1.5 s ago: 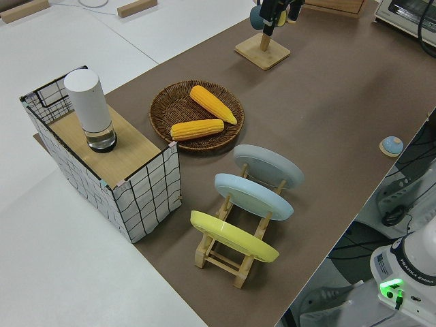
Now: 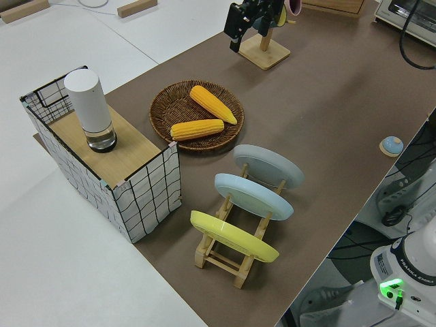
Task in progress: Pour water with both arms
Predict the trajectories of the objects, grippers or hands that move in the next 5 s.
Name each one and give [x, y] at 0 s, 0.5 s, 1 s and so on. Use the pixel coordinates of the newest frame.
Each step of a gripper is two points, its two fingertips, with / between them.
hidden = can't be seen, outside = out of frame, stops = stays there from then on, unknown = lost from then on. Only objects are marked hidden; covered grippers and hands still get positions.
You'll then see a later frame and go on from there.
clear bottle with white wrap: [92, 112] [92, 112] [92, 112] [92, 112] [92, 112] [92, 112] [91, 111] [91, 110] [89, 106] [87, 102] [103, 80]
robot's left gripper: [260, 37]/[235, 50] [216, 70]/[182, 85] [188, 100]/[148, 119] [149, 108]/[107, 129] [119, 101]/[81, 125] [113, 100]/[77, 123] [110, 102]/[75, 124] [105, 103]/[75, 123] [100, 106]/[78, 121] [96, 100]/[74, 116] [103, 72]/[80, 89]
robot's right gripper: outside outside outside/[323, 1] outside/[304, 8] outside outside outside outside outside outside outside

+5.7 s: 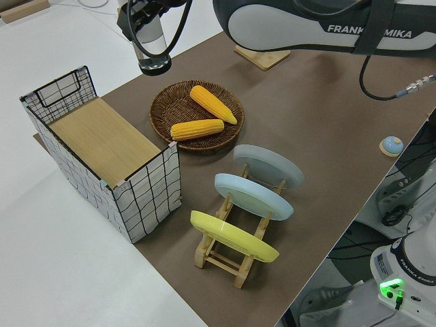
clear bottle with white wrap: [144, 30] [191, 36] [238, 42] [252, 51] [262, 61] [271, 70] [276, 74] [291, 79] [306, 85] [321, 92] [334, 101]
pink mug: hidden hidden [337, 80] [327, 86] [315, 93] [305, 99] stops
robot's left gripper: [155, 21]/[133, 35] [205, 22]/[188, 34] [244, 40]/[229, 52] [264, 69]/[252, 80] [274, 69]/[261, 79] [274, 70]/[262, 81] [279, 74]/[267, 85] [281, 75]/[269, 86] [299, 85]/[286, 94] [326, 93]/[313, 101] [343, 102]/[330, 111]
robot's right gripper: [359, 3]/[359, 4] [368, 31]/[367, 31] [351, 67]/[350, 67] [332, 83]/[331, 83] [322, 93]/[320, 93] [327, 85]/[313, 87] [360, 23]/[341, 22] outside outside stops

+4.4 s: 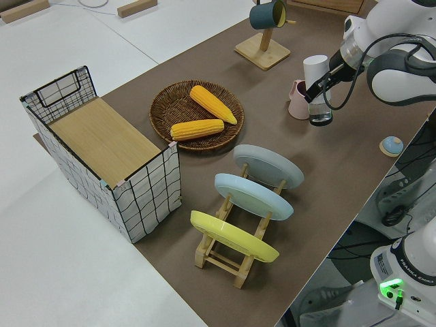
clear bottle with white wrap: [318, 90] [332, 99] [343, 107] [342, 105] [341, 103] [340, 102] [338, 102] stops
robot's left gripper: [321, 92]/[308, 100] [341, 99]/[327, 108] [346, 108]/[333, 116] [346, 104]/[332, 112] [346, 106]/[333, 115] [344, 102]/[331, 111] [343, 102]/[331, 112] [343, 102]/[331, 111] [344, 100]/[331, 109] stops

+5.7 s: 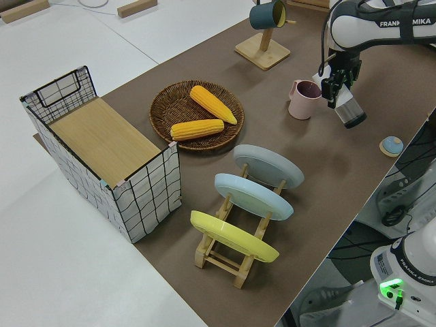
clear bottle with white wrap: [339, 96] [339, 93] [336, 95] [335, 97] [333, 99] [305, 92] [266, 67] [225, 39] [165, 52] [121, 74] [107, 94]
robot's left gripper: [344, 98]/[332, 108] [344, 96]/[332, 105] [340, 93]/[328, 102] [341, 101]/[329, 109] [338, 102]/[327, 111] [309, 91]/[299, 102] [277, 68]/[266, 80] [232, 38]/[218, 51] [168, 45]/[150, 58] [126, 73]/[104, 88] [114, 93]/[91, 108]

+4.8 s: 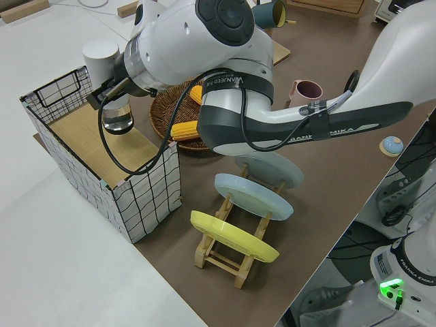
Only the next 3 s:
clear bottle with white wrap: [110, 87] [104, 103] [103, 110] [102, 115] [102, 121] stops
robot's left gripper: [118, 85]/[96, 100] [112, 99]/[90, 116] [111, 113]/[89, 129] [110, 115]/[88, 132] [110, 107]/[74, 133] [126, 111]/[94, 140] [165, 99]/[132, 129]

